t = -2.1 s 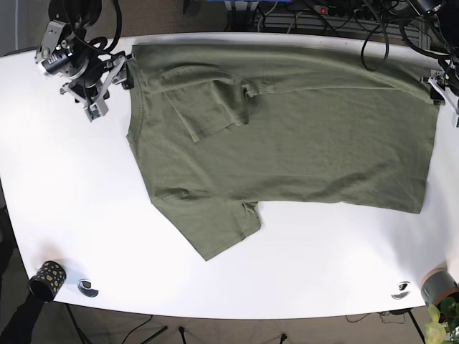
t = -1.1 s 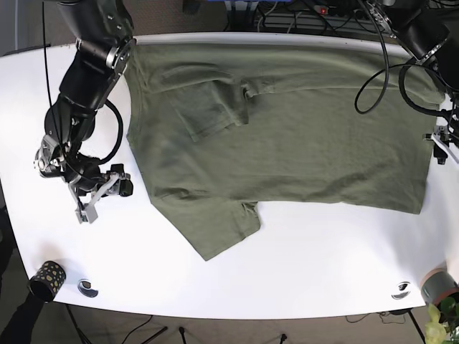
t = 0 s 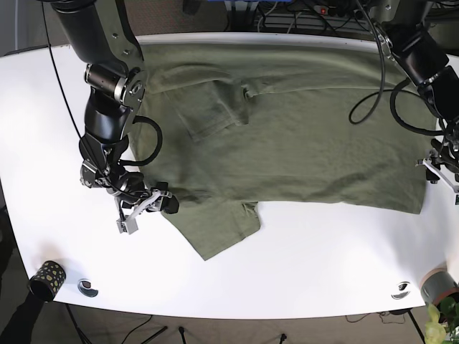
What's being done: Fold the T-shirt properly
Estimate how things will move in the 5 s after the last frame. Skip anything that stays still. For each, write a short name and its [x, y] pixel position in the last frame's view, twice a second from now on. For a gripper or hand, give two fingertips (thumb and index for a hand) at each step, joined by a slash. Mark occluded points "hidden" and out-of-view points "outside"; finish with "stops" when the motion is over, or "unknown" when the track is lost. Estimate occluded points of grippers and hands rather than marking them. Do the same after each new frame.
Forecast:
olive green T-shirt: [277, 133] [277, 133] [277, 133] [274, 134] [270, 133] [263, 131] [259, 120] [257, 107] stops
robot's left gripper: outside/[438, 186] [448, 204]/[429, 211] [432, 193]/[415, 199] [413, 197]/[412, 198] [411, 211]/[410, 211] [415, 201]/[414, 201] [423, 185]/[423, 185] [418, 150]/[417, 149] [430, 143]/[409, 139] [425, 167]/[403, 161] [410, 149]/[389, 142]
robot's right gripper: [171, 207]/[154, 205] [170, 204]/[163, 203] [169, 203]/[164, 203] [168, 203]/[165, 203] [150, 206]/[149, 206] [118, 194]/[117, 194] [98, 165]/[97, 165] [107, 121]/[105, 121] [115, 115]/[87, 121] [147, 147]/[122, 151] [161, 152]/[138, 154]

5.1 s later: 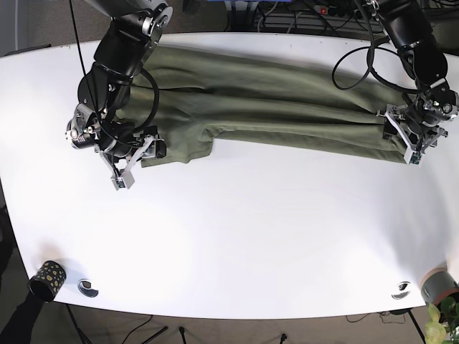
olive green T-shirt: [258, 105] [258, 104] [259, 101] [259, 99] [258, 99] [258, 113] [258, 133] [258, 134] [258, 134] [259, 133] [225, 135]
robot's left gripper: [409, 144]/[388, 138] [410, 142]/[389, 135] [408, 139]/[387, 132] [408, 140]/[388, 134] [413, 156]/[391, 149] [402, 132]/[381, 126] [406, 148]/[385, 144] [428, 139]/[402, 141] [414, 137]/[393, 138] [401, 136]/[399, 136] [309, 150]/[307, 148]
robot's right gripper: [162, 151]/[142, 153] [142, 152]/[141, 152] [126, 122]/[126, 122] [117, 90]/[112, 91] [146, 93]/[119, 100] [168, 113]/[145, 119] [163, 149]/[141, 153] [156, 146]/[134, 151] [157, 144]/[135, 149] stops

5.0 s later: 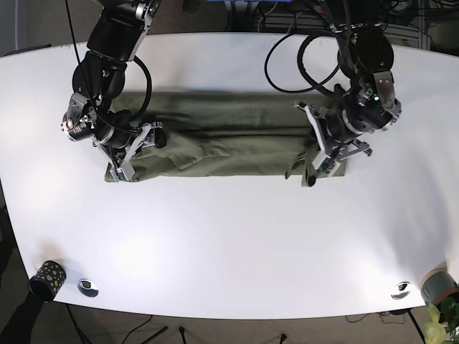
olive green T-shirt: [225, 135] [223, 135] [223, 135] [223, 135] [223, 135] [222, 136] [208, 138] [213, 147] [219, 148] stops
robot's left gripper: [309, 150]/[307, 148] [284, 148]/[272, 140] [242, 176]/[220, 152] [321, 164]/[297, 147] [332, 135]/[329, 133] [328, 135]/[325, 134] [322, 136]/[319, 135] [286, 131]/[284, 130] [273, 133]/[270, 131] stops
robot's right gripper: [160, 144]/[137, 149] [160, 144]/[138, 149] [160, 150]/[137, 155] [108, 160]/[88, 157] [107, 141]/[93, 133] [146, 148]/[133, 143] [117, 148]/[114, 148] [155, 162]/[152, 164] [211, 162]/[209, 164] [234, 161]/[213, 173] [232, 163]/[203, 182]

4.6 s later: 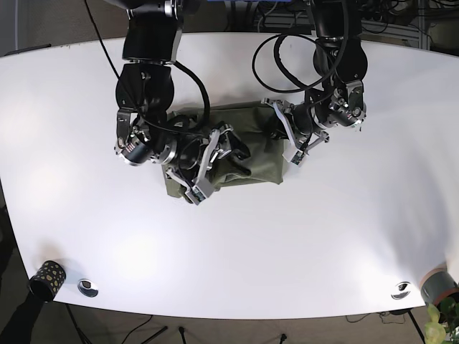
olive green T-shirt: [222, 147] [221, 147] [219, 145] [219, 145] [220, 146] [231, 152] [260, 156] [293, 158] [305, 159] [314, 160] [369, 158]
robot's left gripper: [273, 133]/[270, 131] [278, 138]/[275, 136] [325, 168]/[322, 166] [271, 174]/[268, 171] [229, 144]/[227, 141] [261, 150]/[259, 147] [288, 187]/[286, 184] [294, 206]/[292, 204] [307, 204]/[280, 191] [311, 160]/[283, 153] [403, 152]/[378, 150]
robot's right gripper: [242, 158]/[217, 173] [226, 162]/[197, 182] [211, 143]/[182, 159] [187, 193]/[160, 199] [185, 196]/[181, 197] [177, 176]/[173, 177] [192, 153]/[188, 154] [258, 130]/[254, 133] [234, 146]/[230, 149] [219, 156]/[215, 158] [220, 156]/[216, 158]

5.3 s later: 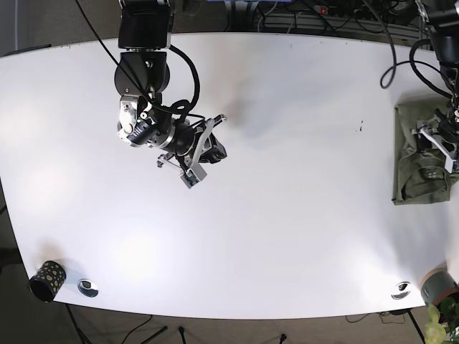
olive green T-shirt: [429, 153] [445, 140] [452, 135] stops
robot's left gripper: [445, 144]/[423, 142] outside [451, 199]/[430, 189] [383, 194]/[358, 187] [352, 129]/[324, 122] [341, 59]/[313, 53] [341, 2]/outside outside outside outside [335, 7]/[315, 5]
robot's right gripper: [219, 157]/[215, 159] [220, 156]/[216, 159] [207, 177]/[203, 179] [171, 184]/[166, 187] [146, 138]/[141, 140] [131, 79]/[127, 80] [136, 16]/[132, 17] outside outside outside [182, 7]/[179, 7]

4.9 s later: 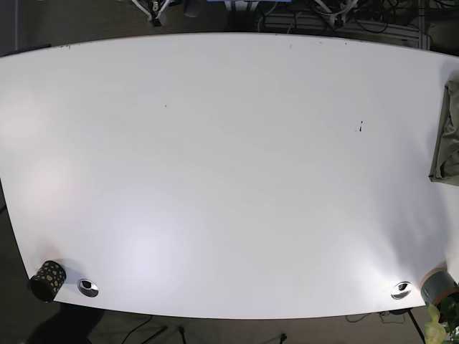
black printed T-shirt: hidden [80, 327] [199, 282] [196, 191] [196, 183] [164, 178] stops
hand on the left: outside outside outside [121, 270]/[122, 254] [148, 243]/[138, 236] [92, 234]/[89, 227] [173, 285]/[175, 271] outside outside outside outside
robot's left gripper: [336, 4]/[316, 2] [331, 6]/[312, 3] outside [342, 4]/outside [340, 20]/[317, 13] [346, 45]/[322, 36] [359, 81]/[333, 72] [365, 69]/[340, 61] [319, 52]/[294, 40] [327, 96]/[298, 82] [351, 118]/[319, 105]
robot's right gripper: [178, 6]/[175, 6] outside outside outside outside outside [142, 37]/[137, 38] [141, 43]/[137, 45] [144, 65]/[139, 67] [159, 93]/[133, 106] [186, 131]/[159, 152]

